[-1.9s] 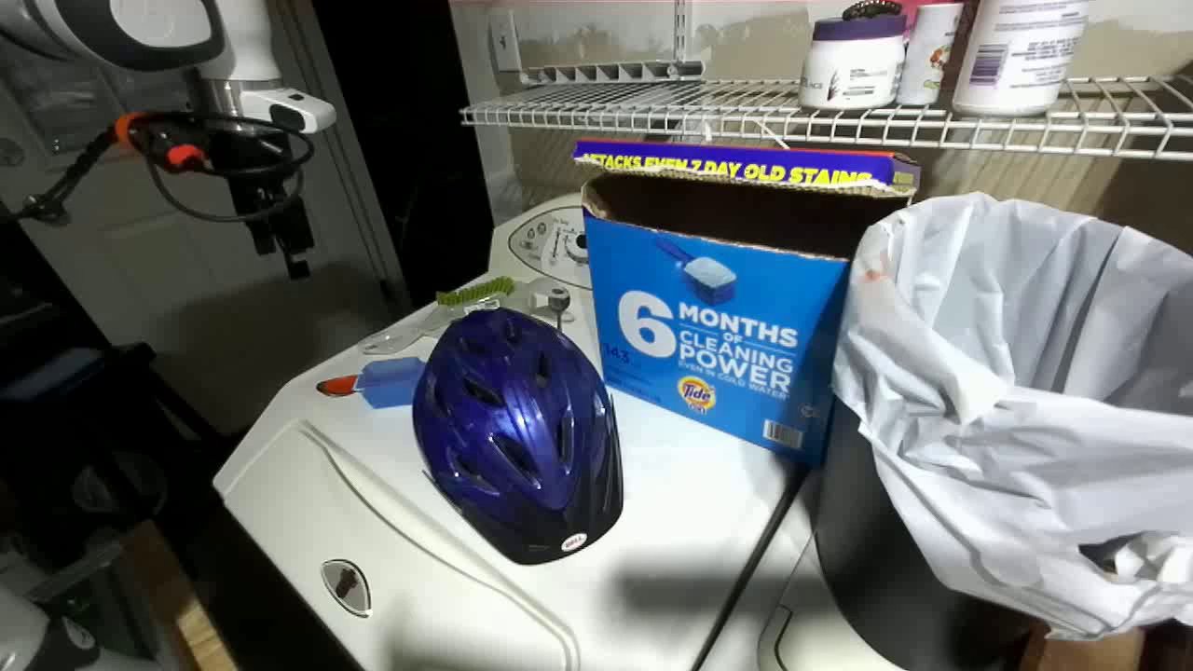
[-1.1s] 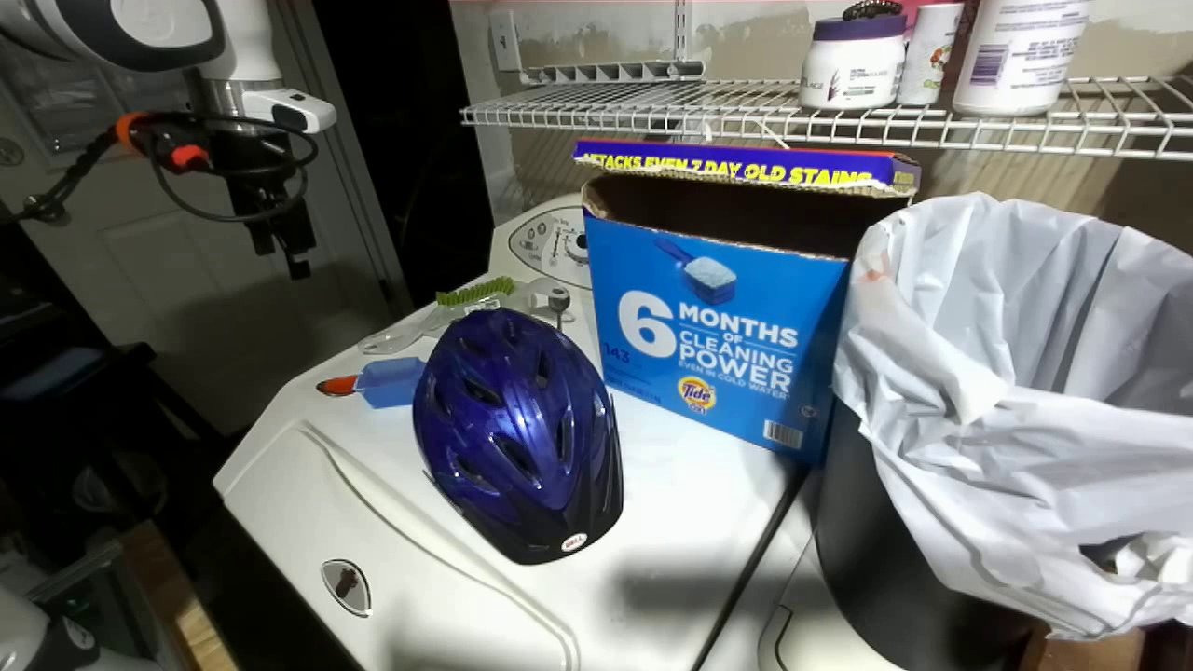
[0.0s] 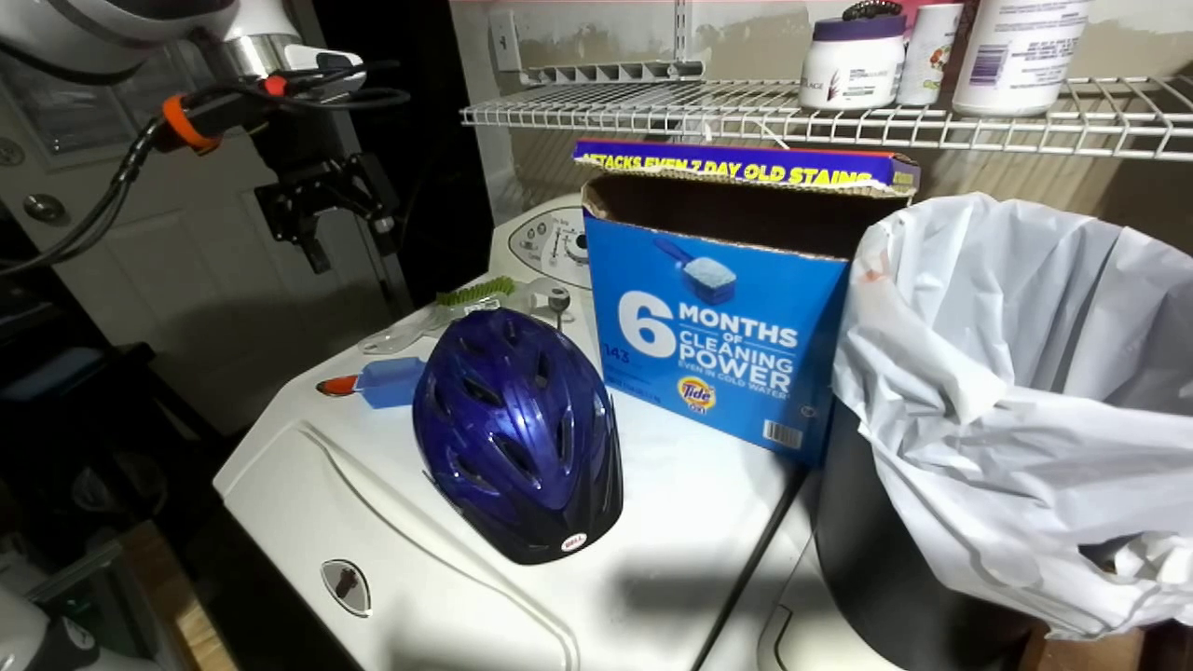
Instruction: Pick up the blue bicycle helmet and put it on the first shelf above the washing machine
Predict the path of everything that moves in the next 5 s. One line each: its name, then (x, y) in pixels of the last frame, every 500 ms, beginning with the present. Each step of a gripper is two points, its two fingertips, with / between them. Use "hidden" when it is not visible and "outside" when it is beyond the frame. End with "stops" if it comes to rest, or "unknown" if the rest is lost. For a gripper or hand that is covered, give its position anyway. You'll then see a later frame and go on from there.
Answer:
gripper: (390, 254)/(330, 272) (388, 243)/(328, 265) (409, 246)/(342, 276) (422, 273)/(351, 310) (427, 292)/(353, 331) (430, 303)/(354, 341) (438, 329)/(358, 367) (450, 338)/(372, 377) (470, 345)/(395, 386) (479, 349)/(411, 388) (481, 358)/(420, 393)

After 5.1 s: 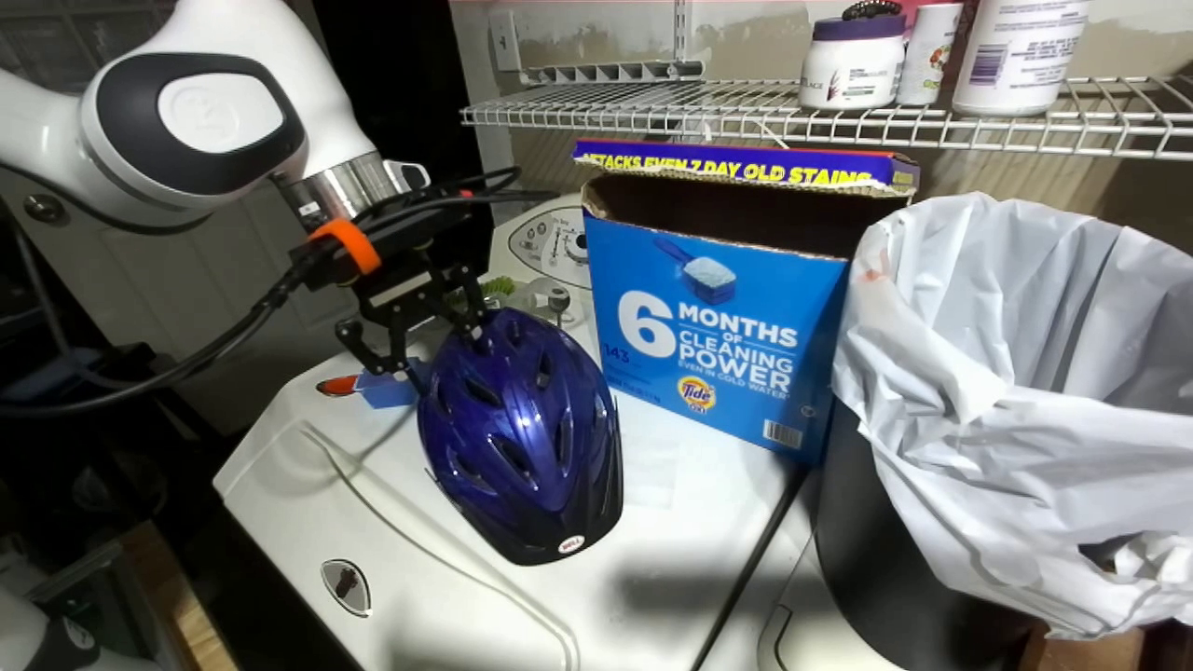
blue bicycle helmet: (520, 434) (530, 429) (537, 425) (522, 422) (495, 385) (492, 349) (466, 337) (411, 297) (421, 237) (433, 224) (434, 178)
gripper: (479, 361)/(428, 391) (477, 360)/(443, 381) (481, 359)/(446, 380) (469, 349)/(430, 367) (446, 295)/(405, 310) (445, 267)/(404, 283) (427, 268)/(385, 283) (363, 213)/(317, 225) (379, 152)/(336, 164) (388, 152)/(347, 164) (376, 132)/(340, 146)

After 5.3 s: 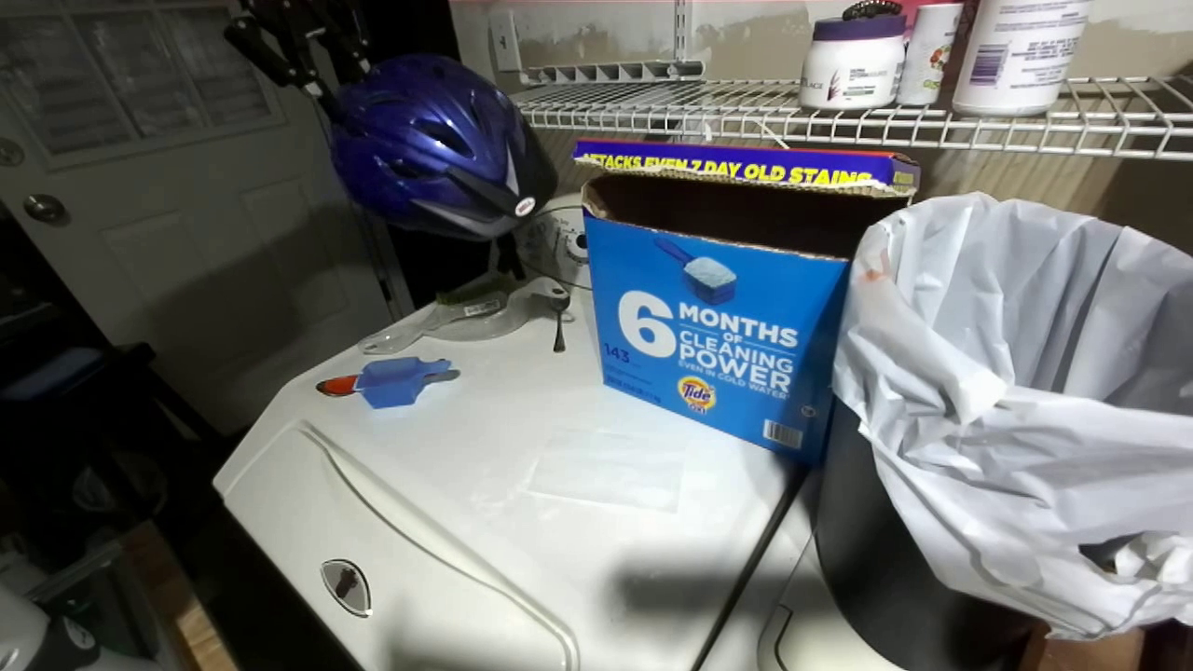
blue bicycle helmet: (434, 147) (482, 72) (496, 56) (499, 66) (510, 63) (532, 50) (557, 44) (588, 46) (604, 48) stops
gripper: (375, 99)/(345, 115) (410, 35)/(394, 52) (421, 29)/(408, 46) (426, 45)/(415, 63) (448, 40)/(442, 58) (469, 21)/(467, 37) (500, 25)/(500, 39) (535, 19)/(535, 33) (560, 5)/(560, 20) outside/(578, 8) outside/(582, 10)

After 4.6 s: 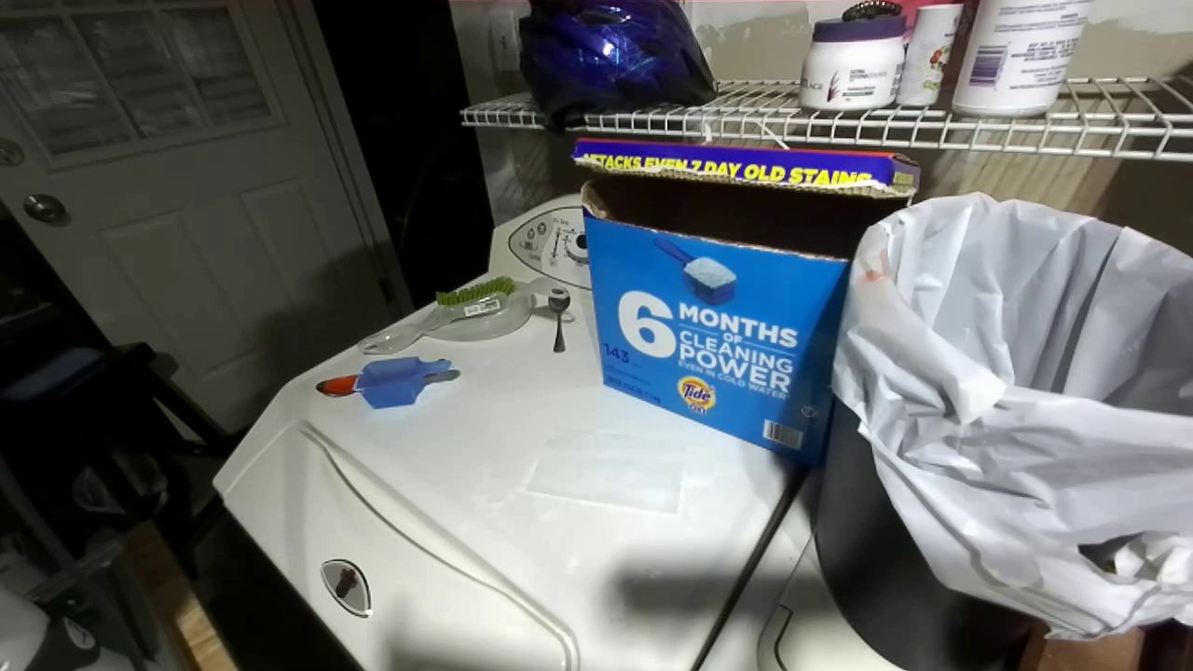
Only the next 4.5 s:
gripper: outside/(580, 7) outside/(581, 12) outside/(579, 4) outside outside outside outside outside outside outside

